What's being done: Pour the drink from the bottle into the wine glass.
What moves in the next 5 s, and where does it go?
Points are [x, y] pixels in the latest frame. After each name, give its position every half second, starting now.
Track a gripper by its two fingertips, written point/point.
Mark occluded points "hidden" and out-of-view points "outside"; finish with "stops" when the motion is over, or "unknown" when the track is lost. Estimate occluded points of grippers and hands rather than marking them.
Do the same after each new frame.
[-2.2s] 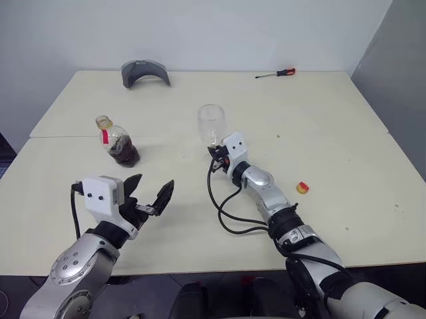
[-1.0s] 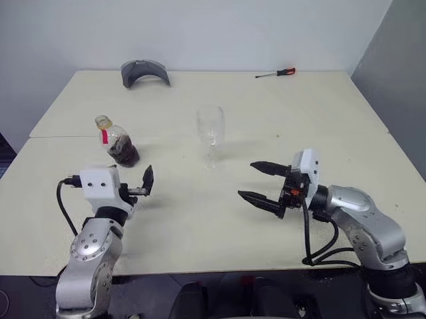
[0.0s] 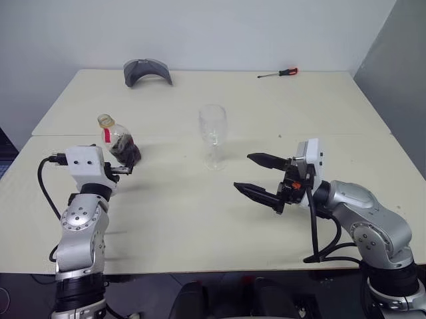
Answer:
plastic cola bottle: [120, 142] [120, 142] [120, 142] [120, 142] [121, 139] [135, 115] [156, 100] [168, 94] [170, 92] [171, 91] [171, 89]
left gripper: [94, 144]/[132, 146] [91, 144]/[129, 144] [93, 136]/[130, 137] [106, 133]/[141, 135] [111, 132]/[134, 133] [126, 107]/[147, 112] [148, 90]/[165, 103] [161, 82]/[173, 100] [165, 80]/[173, 100] [168, 79]/[172, 100] [170, 77]/[171, 98]
right gripper: [234, 183]/[246, 156] [233, 180]/[247, 153] [232, 177]/[247, 151] [231, 177]/[246, 151] [230, 176]/[246, 150] [229, 164]/[245, 137] [225, 136]/[245, 113] [220, 120]/[243, 100] stops

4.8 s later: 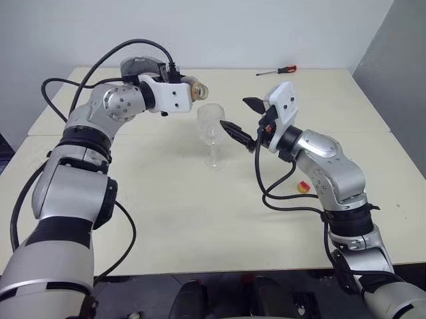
plastic cola bottle: [171, 89] [172, 89] [172, 86] [172, 81] [172, 79] [172, 79] [173, 77] [171, 75] [170, 75] stops
left gripper: [169, 77]/[172, 98] [171, 76]/[171, 98] [172, 73]/[170, 95] [173, 70]/[169, 91] [174, 68]/[169, 89] [174, 68]/[169, 89] [175, 66]/[169, 87] [174, 64]/[167, 85] [173, 64]/[166, 85] stops
right gripper: [220, 120]/[242, 99] [220, 121]/[242, 100] [220, 121]/[242, 100] [220, 120]/[242, 99] [220, 120]/[242, 98] [220, 120]/[242, 99] [220, 120]/[242, 99] [219, 120]/[241, 98] [214, 119]/[235, 96] [211, 117]/[232, 94] [211, 116]/[233, 94]

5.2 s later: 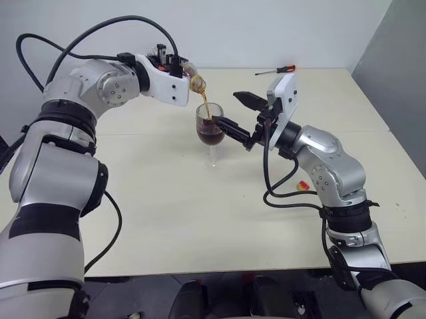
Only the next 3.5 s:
plastic cola bottle: [170, 70] [156, 73] [142, 77] [123, 108] [124, 138] [128, 139] stops
left gripper: [172, 58]/[166, 80] [153, 63]/[159, 79] [135, 68]/[152, 79] [112, 101]/[134, 104] [112, 130]/[133, 131] [115, 132]/[138, 132] [112, 129]/[146, 130] [109, 148]/[143, 150]
right gripper: [212, 116]/[233, 94] [215, 122]/[235, 99] [218, 127]/[238, 104] [221, 157]/[237, 129] [224, 181]/[237, 150] [224, 175]/[238, 146] stops

